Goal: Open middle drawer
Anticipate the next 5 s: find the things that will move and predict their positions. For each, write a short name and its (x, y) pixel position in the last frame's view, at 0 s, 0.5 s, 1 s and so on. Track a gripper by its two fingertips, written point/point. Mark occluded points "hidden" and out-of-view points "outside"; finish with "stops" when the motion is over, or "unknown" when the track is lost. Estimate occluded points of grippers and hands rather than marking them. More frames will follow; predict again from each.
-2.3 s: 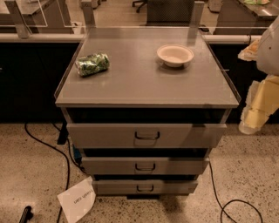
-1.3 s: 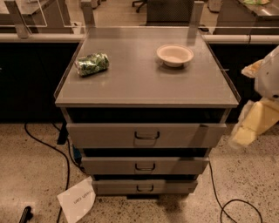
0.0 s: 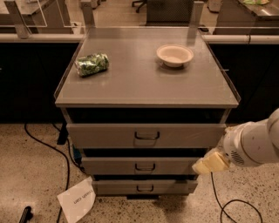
robot gripper: (194, 169)/(226, 130) (201, 156)/(213, 143) (205, 156)/(209, 153) (209, 164)/(213, 162) (219, 177)/(224, 173) (225, 183)/(231, 179) (225, 181)/(231, 176) (227, 175)/(231, 172) (219, 171)/(224, 168) (204, 159)/(208, 156) (199, 157)/(203, 154)

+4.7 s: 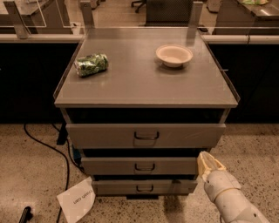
robot gripper: (199, 155)/(203, 152) (199, 158)/(202, 156) (194, 164)/(198, 162) (188, 166)/(192, 164) (184, 164)/(187, 162) (181, 157)/(185, 155) (181, 150)/(185, 149) (182, 149)/(186, 148) (184, 150)/(189, 149) (186, 152)/(191, 150) (187, 153)/(191, 152)

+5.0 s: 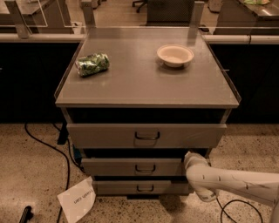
gray drawer with black handle: (145, 166) (145, 167) (145, 168) (145, 168) (145, 169) (145, 170) (145, 171) (145, 172) (145, 173) (145, 176) (145, 179)
robot gripper: (187, 153)/(191, 152) (187, 154)/(191, 153) (187, 155)/(191, 153) (192, 155)/(195, 154) (191, 158)/(194, 156) (191, 158)/(193, 157) (189, 160)/(192, 158) (187, 162)/(190, 160) (184, 164)/(187, 162) (182, 170)/(185, 168) (180, 175)/(182, 172)

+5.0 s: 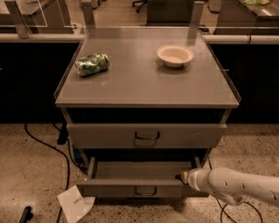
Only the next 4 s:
gray drawer with black handle: (145, 179) (145, 182) (145, 186) (145, 189) stops
robot gripper: (180, 175)/(182, 172) (178, 181)/(181, 178) (177, 185)/(180, 182) (177, 188)/(180, 185) (178, 189)/(180, 186) (178, 188)/(181, 185) (179, 186)/(182, 183) (175, 188)/(188, 183) (163, 194)/(205, 183)

